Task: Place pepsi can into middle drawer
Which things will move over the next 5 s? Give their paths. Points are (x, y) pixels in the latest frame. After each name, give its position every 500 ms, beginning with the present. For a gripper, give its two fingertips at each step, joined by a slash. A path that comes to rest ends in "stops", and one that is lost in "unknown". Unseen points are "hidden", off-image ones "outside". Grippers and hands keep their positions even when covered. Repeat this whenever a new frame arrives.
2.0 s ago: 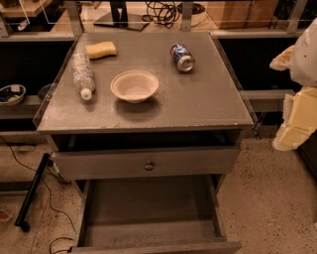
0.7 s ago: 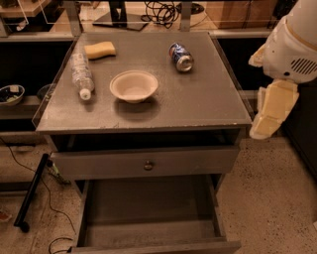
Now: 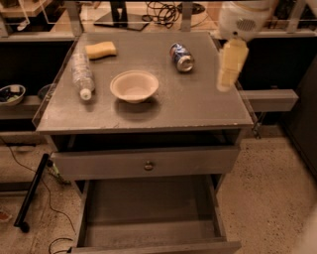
robot gripper with yellow fingers: (223, 89)/(212, 35) (217, 78)/(212, 23) (212, 72)/(209, 17) (196, 70)/(194, 21) (185, 68)/(183, 26) (184, 69)/(183, 27) (184, 70)/(183, 27) (187, 72)/(189, 29) (189, 74)/(192, 31) (187, 75)/(189, 32) (183, 76)/(184, 34)

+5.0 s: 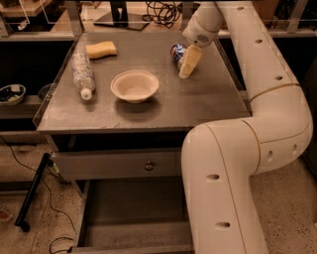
robot gripper with yellow fingers: (183, 76)/(184, 34) (182, 76)/(183, 34) (179, 76)/(181, 34) (195, 67)/(201, 21) (219, 54)/(229, 4) (232, 40)/(245, 0) (224, 41)/(235, 0) (209, 50)/(212, 21) (206, 48)/(212, 17) (203, 46)/(212, 10) (200, 43)/(211, 3)

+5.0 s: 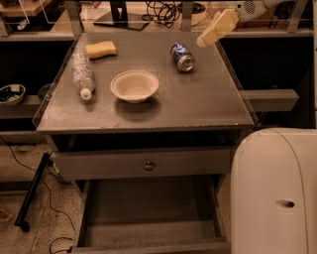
robot gripper with yellow fingers: (200, 43)/(211, 3) (190, 40)/(201, 1) (178, 40)/(188, 0) (167, 40)/(176, 0) (169, 39)/(175, 0) (171, 38)/(173, 0) (171, 37)/(173, 0) (177, 44)/(178, 4) (182, 50)/(182, 8) (181, 56)/(183, 16) (180, 62)/(184, 23)

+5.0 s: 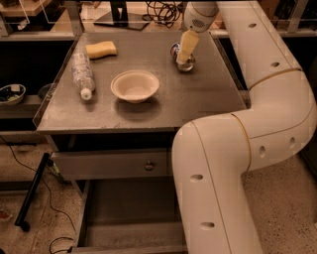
robot gripper with yellow fingers: (180, 62)/(184, 23) (179, 66)/(184, 27) (178, 69)/(184, 30) (176, 73)/(184, 34) (174, 74)/(182, 36) (173, 75)/(181, 37) (173, 76)/(180, 38) (180, 81)/(188, 43) (184, 82)/(192, 44) (181, 78)/(187, 40) (180, 76)/(185, 38)

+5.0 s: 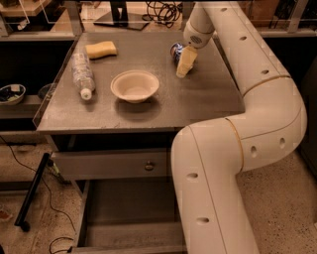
blue Pepsi can: (182, 57) (182, 57) (182, 57) (181, 57) (177, 59) (173, 62) (172, 63) stops
robot gripper with yellow fingers: (180, 76)/(185, 38) (179, 76)/(184, 39) (178, 78)/(184, 42) (177, 82)/(183, 45) (176, 82)/(182, 49) (177, 77)/(181, 55) (177, 77)/(181, 56) (177, 79)/(181, 57) (177, 80)/(181, 58) (178, 81)/(183, 59) (179, 81)/(185, 59)

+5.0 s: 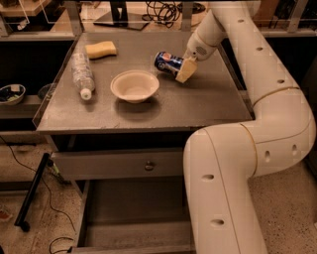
blue Pepsi can: (172, 65) (177, 56) (182, 47) (185, 39) (189, 31) (196, 23) (212, 14) (215, 13) (230, 10) (248, 10) (265, 10)
robot gripper with yellow fingers: (179, 81)/(185, 59) (185, 73)/(191, 48) (191, 65)/(197, 37) (195, 58)/(201, 28) (199, 51)/(206, 19) (206, 44)/(214, 11) (220, 38)/(229, 2) (222, 36)/(232, 1) (237, 33)/(247, 0) (255, 36)/(265, 0) (272, 39)/(283, 0)

